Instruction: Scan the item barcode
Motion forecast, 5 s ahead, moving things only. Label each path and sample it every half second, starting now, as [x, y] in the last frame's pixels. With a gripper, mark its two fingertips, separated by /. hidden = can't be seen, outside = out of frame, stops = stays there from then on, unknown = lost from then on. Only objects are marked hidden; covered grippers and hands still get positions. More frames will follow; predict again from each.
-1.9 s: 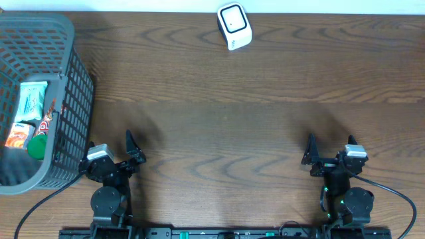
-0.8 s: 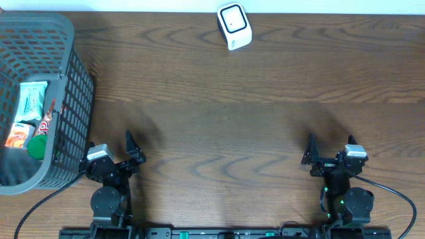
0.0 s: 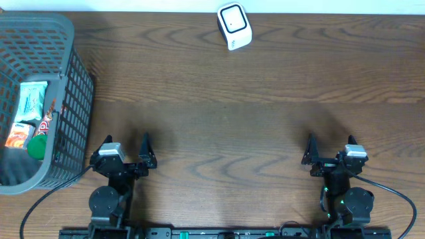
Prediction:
white jar with green lid: [41, 147] [41, 147] hidden [41, 147] [41, 147] [41, 147] [41, 147] [43, 147] [56, 156] [59, 159] [62, 161]
robot's left gripper: [112, 137]/[146, 134] [105, 120]/[143, 118] [113, 100]/[153, 105] [34, 69]/[77, 49] outside/[12, 85] outside/[23, 122] [12, 166]/[38, 137] [23, 162]/[46, 133] [40, 171]/[62, 144] [46, 180]/[70, 154] [55, 186]/[74, 164]

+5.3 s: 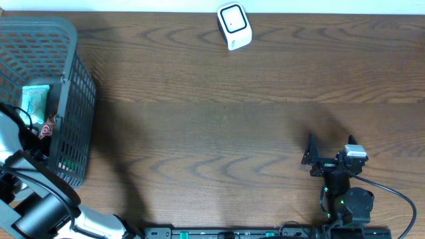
white jar with green lid: [64, 163] [56, 135] [48, 108] [35, 62] [63, 35] [127, 49] [198, 72] [233, 95] [241, 110] [248, 109] [248, 109]
robot's left gripper: [52, 184]/[72, 161] [44, 154]/[60, 130] [45, 125]/[56, 100] [32, 87]/[39, 60] [56, 60]/[63, 37] [138, 57]/[156, 42] [194, 83]/[216, 74] [218, 102]/[239, 96] [219, 122]/[238, 120] [221, 124]/[239, 122] [209, 104]/[234, 106]

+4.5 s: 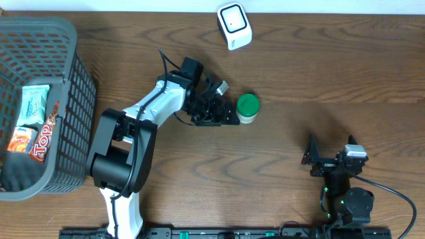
robot's left gripper: [221, 124]/[239, 122] [208, 98]/[233, 101] [149, 53]/[191, 59] [30, 50]/[87, 32] outside outside outside/[10, 100] [16, 130]/[49, 112] [36, 134]/[69, 124] [40, 133]/[72, 125] [49, 130]/[66, 126]

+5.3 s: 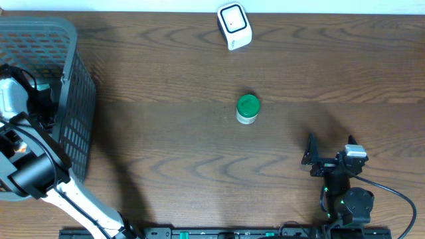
red Top candy bar: [44, 126] [38, 122] [21, 78] [120, 64] [187, 91] [211, 117] [216, 120] stops
robot's left gripper: [58, 132]/[60, 131] [36, 112]/[38, 111] outside [138, 54]/[139, 54] [197, 91]/[198, 91] [215, 111]/[216, 111] [221, 114]/[222, 114] [209, 114]/[229, 108] [179, 64]/[210, 68] [74, 36]/[124, 34] outside

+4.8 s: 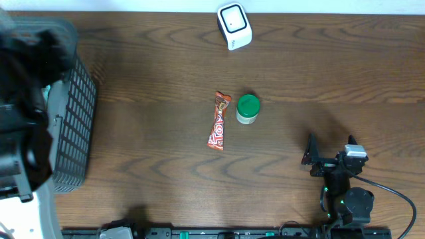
robot's left gripper: outside/[37, 36] outside outside [1, 144]/[10, 112] [2, 153]/[13, 124] [12, 146]/[23, 118] [19, 148]/[31, 120] [21, 146]/[32, 118] [22, 152]/[33, 126] [19, 155]/[33, 130] [13, 160]/[30, 134]

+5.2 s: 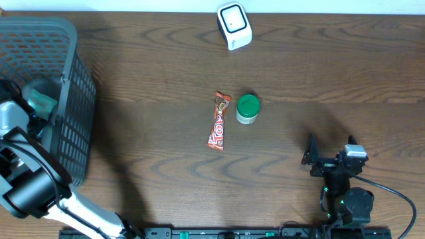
small orange packet: hidden [29, 142] [31, 142] [38, 150] [90, 133] [142, 116] [186, 108] [194, 122] stops
mint green wipes pack: [36, 112] [36, 112] [37, 114] [38, 121] stops
robot's left gripper: [10, 159]/[31, 135] [12, 159]/[33, 134] [21, 153]/[33, 138] [30, 153]/[42, 138] [2, 117]/[15, 99] [105, 79]/[121, 71] [181, 104]/[198, 100] [183, 120]/[205, 116] [160, 76]/[196, 75] [7, 111]/[44, 81] outside/[12, 92]

